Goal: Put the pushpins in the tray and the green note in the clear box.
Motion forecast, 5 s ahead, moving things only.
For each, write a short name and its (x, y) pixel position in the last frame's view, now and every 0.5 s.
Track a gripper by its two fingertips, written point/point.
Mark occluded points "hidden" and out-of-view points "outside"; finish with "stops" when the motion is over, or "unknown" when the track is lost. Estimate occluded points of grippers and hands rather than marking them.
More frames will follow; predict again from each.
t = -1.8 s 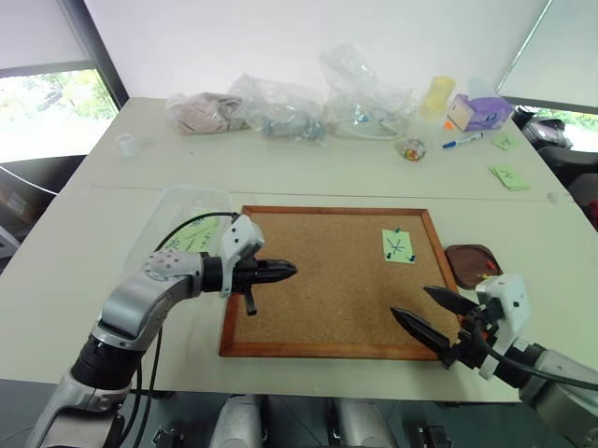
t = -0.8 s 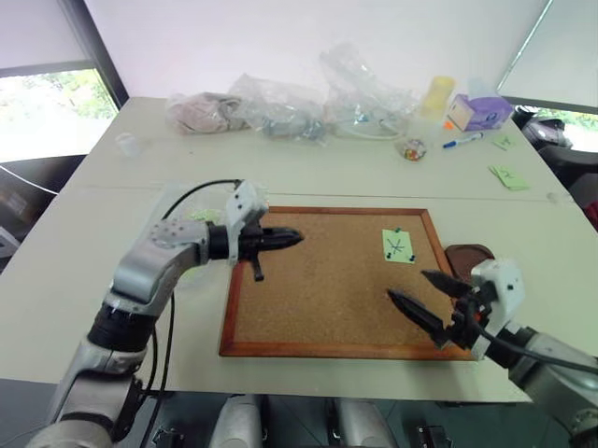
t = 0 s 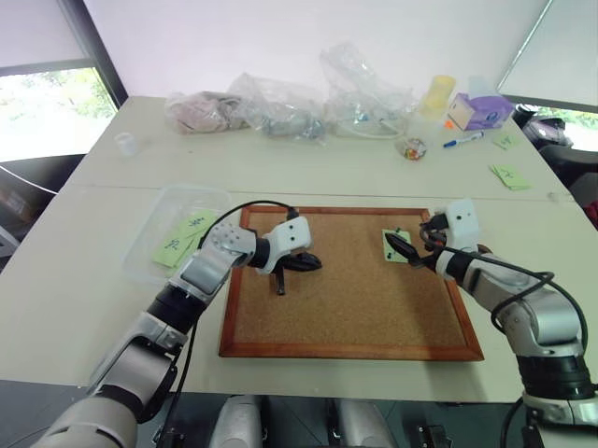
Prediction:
right gripper: (385, 233)/(422, 224) (391, 230)/(408, 225) (403, 228)/(407, 227) (450, 236)/(454, 235) (469, 252)/(479, 249) (460, 255)/(488, 251) (454, 247)/(495, 247) (421, 249)/(463, 248) (404, 255)/(432, 251) (411, 253)/(419, 252) (447, 245)/(451, 244)

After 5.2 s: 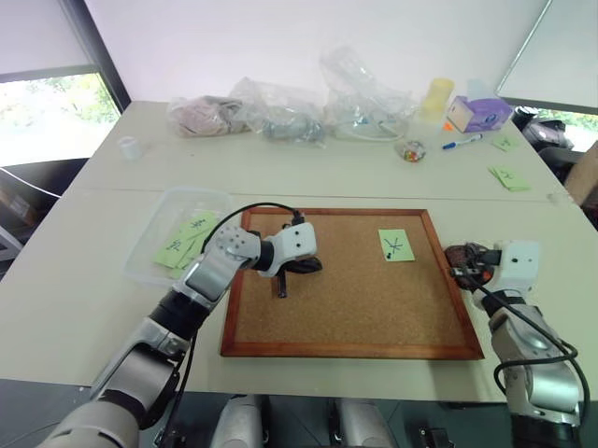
green paper note: (397, 245) (397, 245) (397, 245) (397, 245) (397, 245) (397, 245) (400, 240) (403, 232) (406, 225) (397, 222) (394, 223)
black pushpin: (389, 256) (389, 256) (389, 256) (389, 256) (389, 256) (389, 256) (391, 248) (395, 239) (397, 231) (386, 230) (384, 229)
left gripper: (322, 268)/(320, 264) (323, 269)/(321, 265) (323, 269)/(321, 265) (323, 268)/(321, 264) (323, 269)/(321, 265) (323, 269)/(321, 265) (341, 252)/(332, 243) (363, 230)/(346, 215) (387, 201)/(361, 192) (402, 206)/(393, 202) (399, 217)/(394, 214)
right gripper: (465, 245)/(470, 244) (464, 258)/(469, 256) (462, 254)/(489, 255) (433, 228)/(479, 224) (370, 248)/(402, 241) (383, 252)/(389, 250) (386, 244)/(392, 243) (390, 236)/(396, 235) (393, 229)/(399, 227) (382, 228)/(387, 225) (380, 227)/(385, 225)

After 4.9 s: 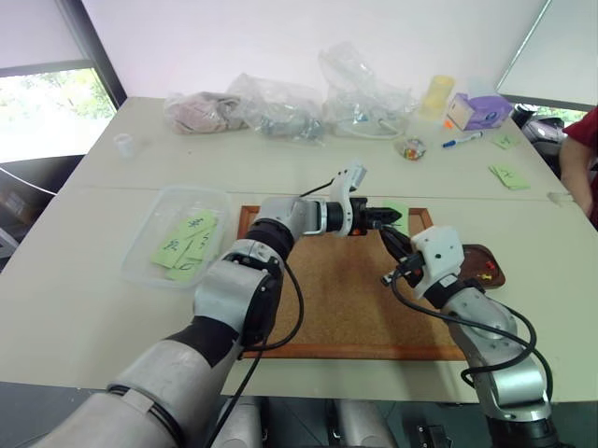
green paper note: (396, 220) (383, 232) (374, 217) (373, 223) (373, 229) (373, 231) (375, 223) (350, 193) (250, 160) (231, 186) (211, 212)
black pushpin: (384, 230) (384, 227) hidden hidden hidden hidden hidden hidden (472, 259) stops
left gripper: (402, 216)/(396, 213) (388, 224)/(385, 221) (380, 208)/(377, 206) (380, 214)/(377, 212) (380, 220)/(377, 218) (381, 223)/(378, 221) (382, 213)/(380, 211) (355, 183)/(352, 181) (255, 150)/(250, 147) (236, 174)/(221, 166) (217, 197)/(192, 185)
right gripper: (379, 228)/(385, 226) (380, 225)/(385, 223) (446, 204)/(451, 203) (449, 223)/(456, 222) (453, 241)/(461, 240) (457, 248)/(471, 250) (465, 239)/(493, 245) (434, 245)/(480, 232) (337, 273)/(364, 237) (337, 278)/(363, 243) (336, 283)/(362, 250)

